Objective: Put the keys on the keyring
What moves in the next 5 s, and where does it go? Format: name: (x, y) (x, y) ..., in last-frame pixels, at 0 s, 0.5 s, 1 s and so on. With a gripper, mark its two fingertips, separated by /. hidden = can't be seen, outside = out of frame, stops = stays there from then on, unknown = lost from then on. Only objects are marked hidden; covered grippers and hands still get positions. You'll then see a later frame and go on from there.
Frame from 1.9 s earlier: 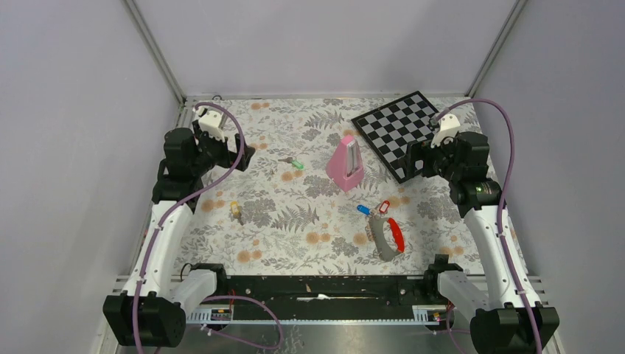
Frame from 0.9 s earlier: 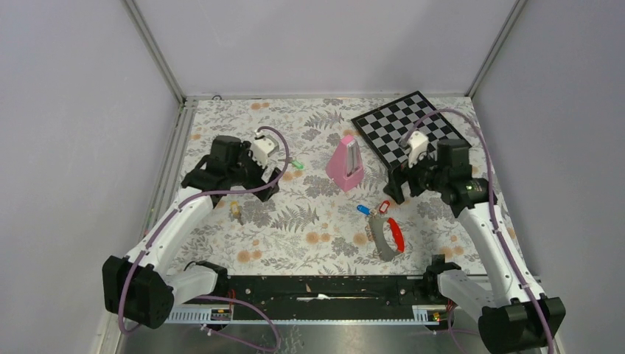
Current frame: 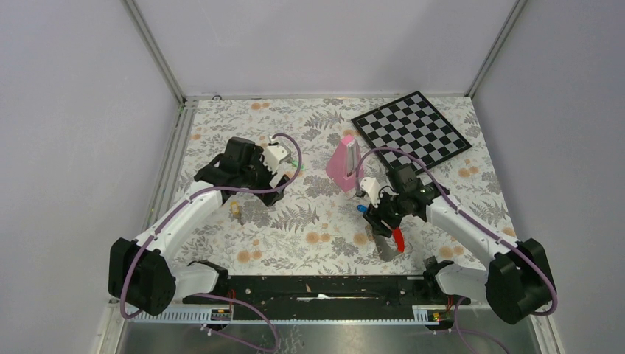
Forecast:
metal keyring with red handle: (387, 238) (387, 238) (387, 238) (387, 238) (387, 238) (387, 238) (387, 238) (387, 239) (387, 240) (387, 241) (367, 232)
robot's right gripper: (374, 233)/(380, 218) (371, 226)/(376, 214) (369, 222)/(375, 213) (369, 218)/(373, 213) (369, 218)/(373, 212) (373, 215)/(378, 208) (371, 231)/(375, 222) (374, 247)/(376, 236) (373, 244)/(375, 237) (374, 241)/(374, 241) (370, 228)/(370, 228)

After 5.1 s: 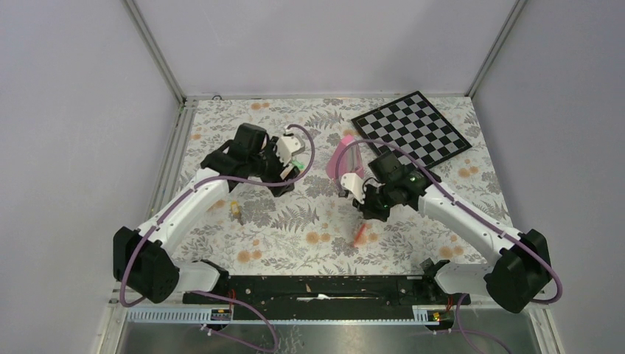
metal keyring with red handle: (361, 229) (336, 203) (346, 212) (349, 212) (353, 208) (358, 211) (356, 214) (359, 216) stops
robot's left gripper: (282, 169)/(294, 188) (322, 151)/(326, 167) (344, 175)/(344, 186) (349, 184)/(349, 191) (352, 190)/(351, 196) (355, 193)/(355, 197) stops
robot's right gripper: (365, 217)/(365, 217) (348, 189)/(348, 189) (348, 193)/(348, 193) (352, 195)/(352, 195) (354, 191)/(354, 191) (355, 194)/(355, 194) (356, 194)/(356, 194) (361, 192)/(362, 184) (362, 192)/(364, 184) (362, 194)/(363, 185) (360, 199)/(360, 194)

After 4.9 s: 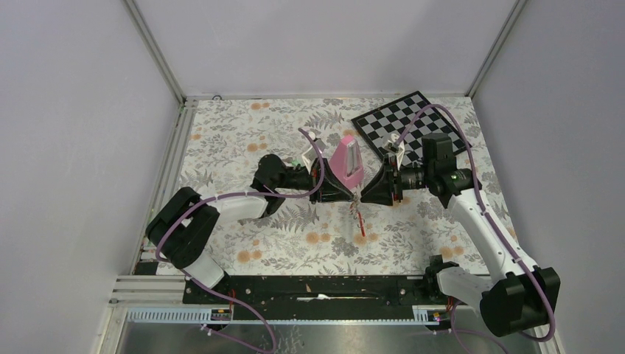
metal keyring with red handle: (359, 218) (357, 220) (356, 220) (355, 221) (355, 215) (355, 216) (356, 209) (357, 203) (352, 202) stops
robot's left gripper: (354, 197)/(354, 197) (353, 200)/(353, 200) (353, 200)/(353, 200) (352, 201)/(352, 201) (347, 195)/(347, 199) (344, 179)/(343, 187) (348, 188)/(347, 192) (349, 200)/(348, 201) (349, 192)/(348, 194) (340, 196)/(339, 200) (334, 195)/(333, 200)
robot's right gripper: (360, 199)/(361, 193) (356, 198)/(356, 194) (354, 200)/(354, 196) (353, 200)/(353, 200) (357, 197)/(357, 197) (359, 201)/(359, 201) (359, 191)/(359, 191) (357, 184)/(357, 184) (355, 190)/(355, 190) (355, 192)/(355, 192) (357, 178)/(357, 178)

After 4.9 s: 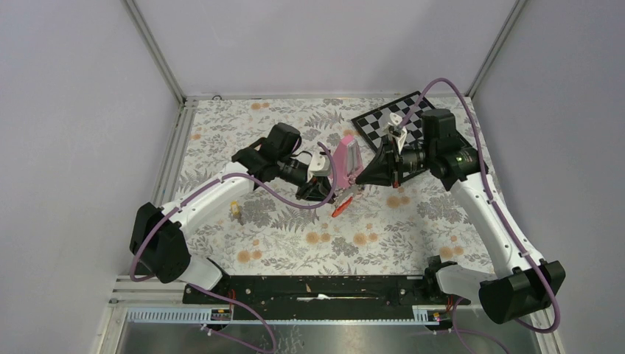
metal keyring with red handle: (345, 200) (358, 205) (357, 210) (352, 207) (347, 203) (351, 205) (350, 205) (352, 205) (353, 206) (352, 206) (345, 208)
key with red tag: hidden (342, 198) (347, 198) hidden hidden (357, 199) hidden hidden hidden hidden (353, 214)
robot's left gripper: (336, 197)/(334, 201) (333, 191)/(332, 197) (333, 189)/(332, 196) (334, 188)/(333, 196) (334, 188)/(333, 195) (336, 180)/(335, 189) (344, 187)/(341, 197) (347, 195)/(343, 205) (349, 193)/(346, 202) (348, 196)/(348, 197) (347, 194)/(347, 194)

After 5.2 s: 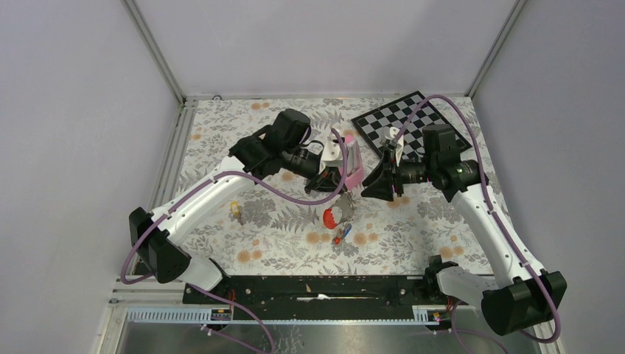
metal keyring with red handle: (339, 210) (353, 209) (352, 213) (350, 213) (352, 214) (354, 214) (358, 212) (363, 206) (375, 200) (376, 215) (368, 224)
key with blue tag: (346, 231) hidden (358, 215) (356, 221) hidden hidden (357, 212) hidden hidden hidden hidden
key with red tag: (339, 237) (367, 203) (356, 219) (356, 222) hidden hidden (361, 213) (369, 221) (387, 209) hidden hidden
robot's left gripper: (347, 193)/(347, 193) (353, 194)/(353, 194) (357, 194)/(357, 194) (356, 196)/(356, 196) (356, 196)/(356, 196) (357, 193)/(357, 193) (352, 193)/(353, 198) (341, 172)/(343, 192) (330, 164)/(336, 181) (348, 167)/(347, 192) (369, 192)/(366, 203)
robot's right gripper: (361, 193)/(362, 183) (360, 191)/(361, 182) (359, 194)/(360, 189) (359, 193)/(359, 191) (359, 194)/(359, 193) (359, 194)/(359, 194) (360, 193)/(360, 193) (370, 188)/(370, 188) (379, 183)/(379, 183) (380, 202)/(380, 202) (370, 213)/(370, 213)

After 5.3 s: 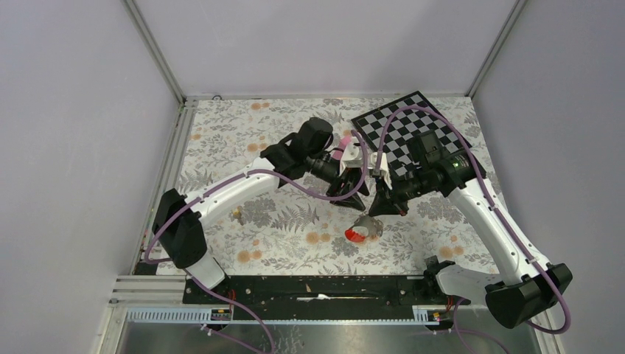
metal keyring with red handle: (363, 229) (366, 229) (364, 226) (362, 223) (363, 222) (360, 219) (354, 218) (350, 218) stops
key with red tag: hidden (390, 239) (379, 229) (371, 223) (374, 227) (367, 224) (362, 224) hidden hidden hidden hidden
robot's left gripper: (370, 196)/(366, 209) (367, 200)/(364, 212) (365, 205)/(363, 216) (365, 204)/(364, 210) (365, 205)/(364, 208) (362, 206)/(361, 206) (360, 205)/(360, 205) (349, 197)/(349, 197) stops
robot's right gripper: (369, 214)/(369, 214) (368, 209)/(368, 209) (366, 204)/(366, 204) (366, 207)/(366, 207) (366, 207)/(366, 207) (365, 205)/(365, 205) (363, 204)/(363, 204) (367, 205)/(368, 200) (365, 205)/(366, 199) (362, 195)/(363, 188) (354, 189)/(354, 182)

